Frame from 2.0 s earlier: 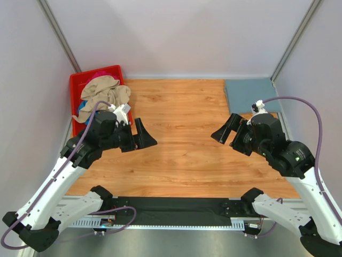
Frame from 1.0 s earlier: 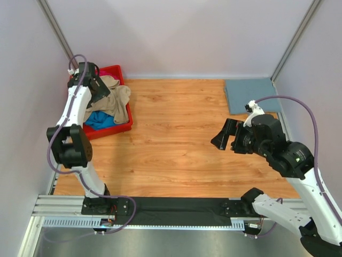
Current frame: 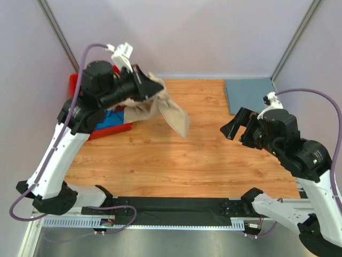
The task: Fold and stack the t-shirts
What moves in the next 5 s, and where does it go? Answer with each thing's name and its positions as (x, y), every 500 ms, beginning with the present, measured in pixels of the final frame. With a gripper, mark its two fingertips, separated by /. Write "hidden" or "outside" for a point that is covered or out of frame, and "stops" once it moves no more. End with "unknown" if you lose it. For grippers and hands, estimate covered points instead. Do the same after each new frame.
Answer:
tan t-shirt: (154, 106) (154, 151) (154, 151) (154, 151) (154, 151) (154, 151) (154, 151) (154, 151) (155, 151) (156, 151) (178, 155)
robot's left gripper: (162, 85)/(162, 85) (159, 168)/(175, 167) (133, 149)/(146, 142) (140, 151)/(150, 147) (137, 155)/(144, 153) (136, 154)/(147, 150) (134, 155)/(145, 152) (138, 153)/(144, 152) (140, 155)/(140, 155) (142, 153)/(142, 153) (164, 146)/(164, 146)
robot's right gripper: (221, 128)/(241, 135) (214, 152)/(233, 158) (182, 170)/(198, 170) (175, 180)/(188, 179) (166, 147)/(181, 148) (148, 131)/(157, 131) (171, 131)/(171, 131) (172, 129)/(180, 130) (155, 136)/(161, 138) (158, 134)/(158, 134) (188, 130)/(188, 130)

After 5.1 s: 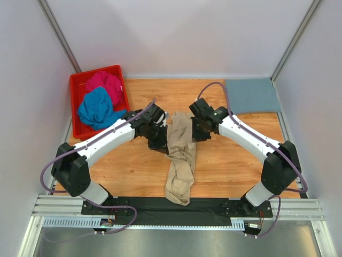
tan t-shirt: (181, 155) (183, 156) (183, 156) (183, 156) (183, 155) (183, 150) (184, 154) (185, 154) (188, 155) stops
robot's left gripper: (168, 153)/(168, 153) (164, 166)/(171, 165) (158, 178)/(165, 177) (163, 183)/(171, 182) (170, 188)/(173, 187) (158, 168)/(158, 168) (142, 166)/(142, 166) (138, 161)/(138, 161) (138, 158)/(138, 158) (131, 155)/(142, 153) (128, 167)/(139, 164)
robot's right gripper: (194, 141)/(195, 141) (207, 156)/(208, 156) (221, 158)/(221, 158) (204, 149)/(211, 151) (198, 150)/(203, 152) (213, 147)/(213, 147) (225, 154)/(225, 154) (229, 157)/(229, 157) (233, 165)/(233, 165) (209, 136)/(216, 138) (188, 121)/(195, 122)

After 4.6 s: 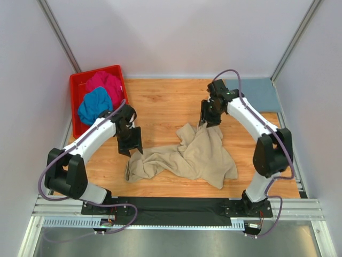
robot's left gripper: (131, 156)/(142, 153) (128, 167)/(138, 164) (118, 165)/(128, 163) (122, 151)/(132, 148) (131, 160)/(139, 155) (131, 159)/(140, 154) (131, 158)/(140, 154) (132, 157)/(140, 153) (132, 157)/(141, 153) (132, 159)/(141, 154) (131, 160)/(139, 155)
robot's right gripper: (200, 125)/(206, 126) (187, 126)/(194, 126) (198, 126)/(198, 126) (220, 148)/(220, 148) (218, 148)/(228, 154) (217, 157)/(226, 161) (213, 158)/(219, 161) (212, 167)/(215, 169) (217, 175)/(220, 177) (225, 168)/(230, 171) (227, 163)/(233, 167)

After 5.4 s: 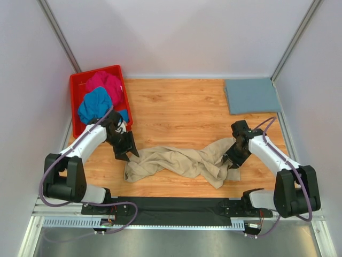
tan t-shirt: (186, 162) (187, 161) (189, 161) (192, 159) (202, 156) (202, 156) (198, 157) (194, 159) (192, 159) (192, 159) (194, 156)
robot's left gripper: (130, 160)/(138, 156) (125, 157)/(135, 153) (129, 151)/(139, 149) (143, 149)/(143, 149) (144, 139)/(144, 139) (142, 145)/(150, 144) (150, 137)/(158, 138) (152, 139)/(161, 141) (153, 139)/(160, 141) (151, 135)/(155, 137) (153, 138)/(153, 138)
robot's right gripper: (225, 163)/(230, 167) (235, 159)/(236, 159) (247, 154)/(247, 154) (258, 142)/(258, 142) (269, 131)/(269, 131) (262, 146)/(262, 146) (258, 153)/(258, 153) (256, 160)/(256, 160) stops

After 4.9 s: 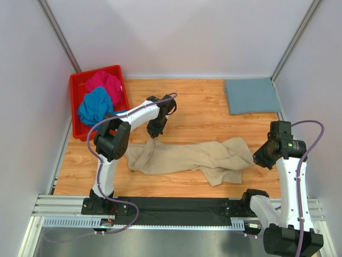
tan t-shirt: (192, 159) (201, 144) (190, 122) (196, 126) (204, 123) (228, 91) (237, 94) (225, 129) (213, 145) (202, 139) (201, 140)
robot's left gripper: (153, 138)/(153, 138) (152, 116)/(152, 116) (103, 88)/(103, 88) (101, 90)/(101, 90) (127, 70)/(127, 70) (129, 59)/(129, 59) (122, 77)/(122, 77) (124, 92)/(124, 92) (133, 102)/(133, 102) (143, 98)/(143, 98) (141, 95)/(141, 95)
robot's right gripper: (256, 162)/(256, 162) (271, 122)/(271, 122) (298, 78)/(298, 78) outside (303, 40)/(303, 40) (334, 26)/(334, 26) outside outside (279, 85)/(279, 85) (255, 85)/(255, 85) (269, 94)/(269, 94)

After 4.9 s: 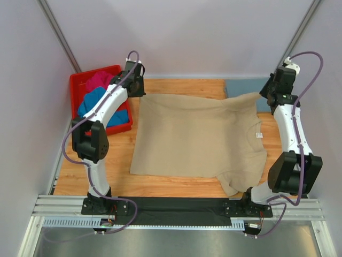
tan t-shirt: (201, 138) (201, 144) (201, 148) (201, 145) (201, 142) (201, 140) (200, 139) (199, 138) (199, 142) (199, 146) (199, 147)
robot's left gripper: (140, 94)/(140, 94) (142, 103)/(142, 103) (139, 112)/(139, 112) (140, 116)/(140, 116) (143, 88)/(143, 88) (143, 97)/(143, 97) (142, 87)/(142, 87) (141, 98)/(141, 98) (138, 103)/(138, 103) (137, 110)/(137, 110) (136, 116)/(136, 116)
robot's right gripper: (266, 90)/(266, 90) (267, 109)/(267, 109) (265, 131)/(265, 131) (265, 137)/(265, 137) (273, 97)/(273, 97) (261, 88)/(261, 88) (257, 73)/(257, 73) (258, 89)/(258, 89) (262, 109)/(262, 109) (263, 124)/(263, 124) (261, 136)/(261, 136)

